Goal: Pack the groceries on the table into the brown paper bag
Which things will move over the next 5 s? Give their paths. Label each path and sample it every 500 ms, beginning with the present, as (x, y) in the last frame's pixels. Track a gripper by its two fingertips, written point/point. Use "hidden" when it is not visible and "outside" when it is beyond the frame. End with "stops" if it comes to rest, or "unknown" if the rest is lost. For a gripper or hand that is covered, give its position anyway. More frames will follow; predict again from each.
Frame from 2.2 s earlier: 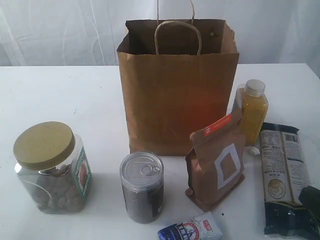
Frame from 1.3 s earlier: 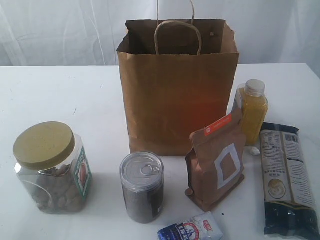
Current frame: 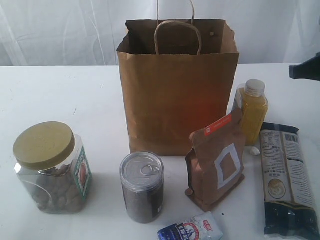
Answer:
yellow grain bottle: (251, 113) (251, 113) (251, 113) (251, 113) (251, 113) (250, 113) (250, 112) (250, 112) (252, 112) (259, 88) (266, 62)
robot's right gripper: (319, 60)/(319, 60) (291, 122)/(291, 122) (279, 123)/(301, 121) (273, 107)/(311, 107) (250, 88)/(286, 89) (235, 104)/(267, 104) (238, 108)/(264, 108) (238, 110)/(266, 109) (239, 103)/(263, 102) (246, 79)/(272, 78) outside

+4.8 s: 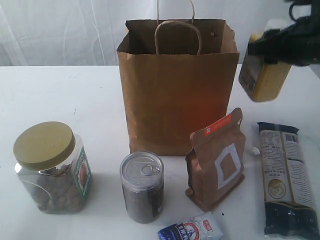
yellow grain bottle: (266, 62) hidden hidden (188, 4) (203, 17) (202, 24) (203, 33) (203, 39) hidden hidden hidden
robot's right gripper: (255, 48)/(283, 46) outside outside outside outside (190, 2)/outside (192, 10)/(211, 6) (193, 22)/(209, 16) (189, 15)/(211, 9) (188, 8)/(212, 7) outside

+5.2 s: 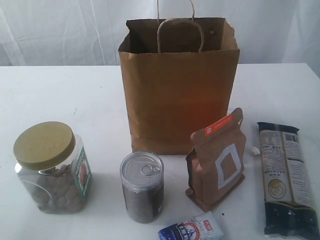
dark can with silver pull-tab lid: (142, 187) (142, 187) (142, 187) (142, 187) (142, 187) (143, 185) (145, 187) (135, 172) (101, 102) (128, 21) (162, 7)
robot's right gripper: outside outside (144, 68)/(165, 42) (94, 162)/(113, 125) (130, 193)/(140, 149) (131, 192)/(141, 150) (133, 199)/(143, 160) (131, 196)/(142, 157) (75, 116)/(101, 74) outside outside

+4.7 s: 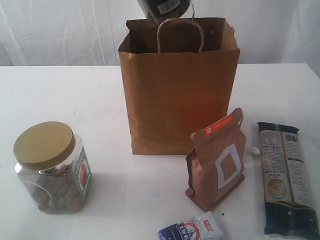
dark can with silver pull-tab lid: (162, 1) (161, 11) (161, 21) (160, 32) (158, 42) (157, 52) hidden hidden hidden hidden hidden
robot's right gripper: outside outside outside (126, 1)/outside (134, 20)/(170, 12) (134, 20)/(170, 12) (133, 21)/(176, 11) (132, 16)/(177, 8) outside (207, 27)/outside (240, 164)/(244, 106)

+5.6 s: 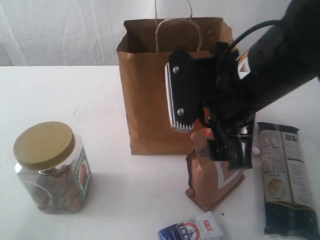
brown pouch with white square: (216, 160) (216, 160) (216, 160) (224, 166) (227, 169) (154, 156) (138, 124) (104, 90) (58, 24) hidden hidden
robot's right gripper: (203, 152)/(195, 98) (198, 169)/(189, 120) (219, 188)/(209, 139) (219, 158)/(217, 146) (220, 148)/(220, 148) (169, 127)/(169, 126) (124, 87)/(124, 86) (94, 43)/(94, 43) outside outside outside

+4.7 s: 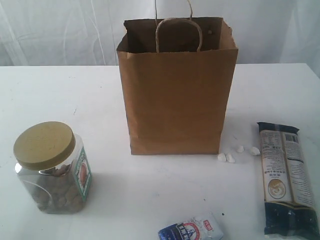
brown pouch with white square: hidden hidden hidden (170, 22) (171, 37) (172, 54) hidden hidden hidden hidden hidden
robot's right gripper: outside outside outside outside (156, 19)/(156, 19) (156, 32)/(157, 32) (152, 44)/(159, 36) (152, 43)/(159, 34) outside (318, 12)/(318, 12) (318, 85)/(318, 85)

